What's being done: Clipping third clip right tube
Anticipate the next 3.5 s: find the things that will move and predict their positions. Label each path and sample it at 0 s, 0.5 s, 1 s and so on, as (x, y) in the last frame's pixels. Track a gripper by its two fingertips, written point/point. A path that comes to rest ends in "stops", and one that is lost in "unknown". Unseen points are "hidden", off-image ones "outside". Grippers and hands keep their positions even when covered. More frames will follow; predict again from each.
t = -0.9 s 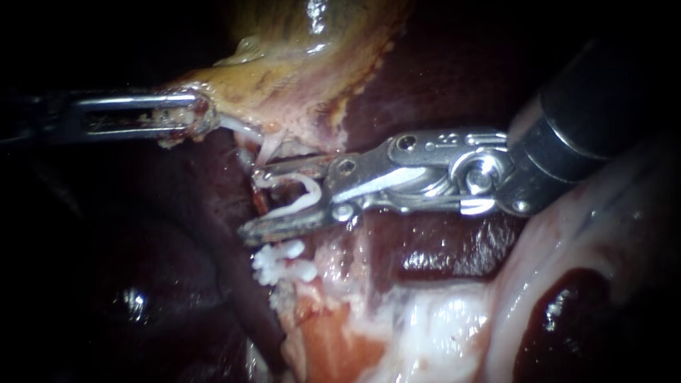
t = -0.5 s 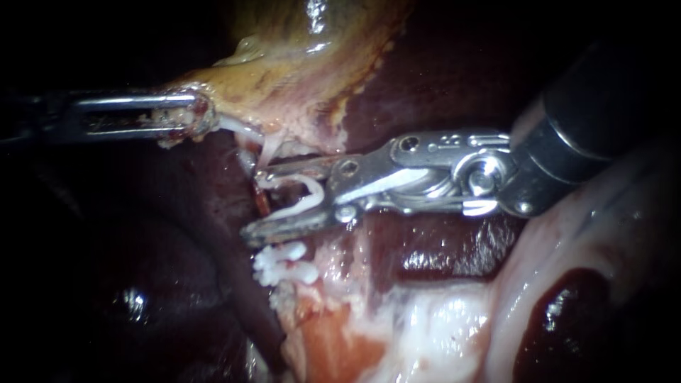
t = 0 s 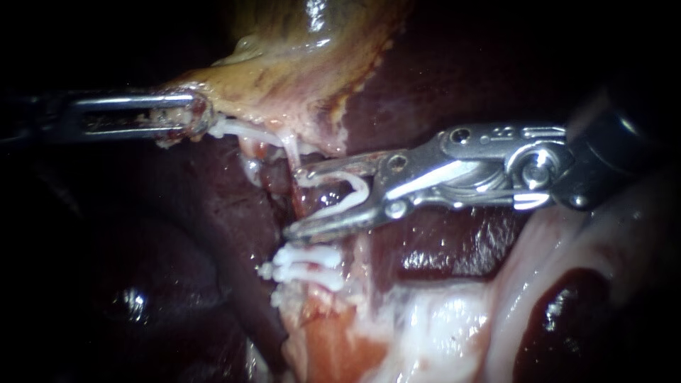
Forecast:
white surgical clip: (333, 197) (341, 189) (345, 184) (359, 186) (334, 182) (317, 182) (299, 182) (282, 182)
right gripper: (297, 176)/(285, 234) (305, 168)/(294, 225) (309, 162)/(299, 219) (323, 165)/(314, 221) (300, 160)/(289, 215) (280, 162)/(270, 216) (260, 165)/(250, 216) (239, 168)/(231, 217)

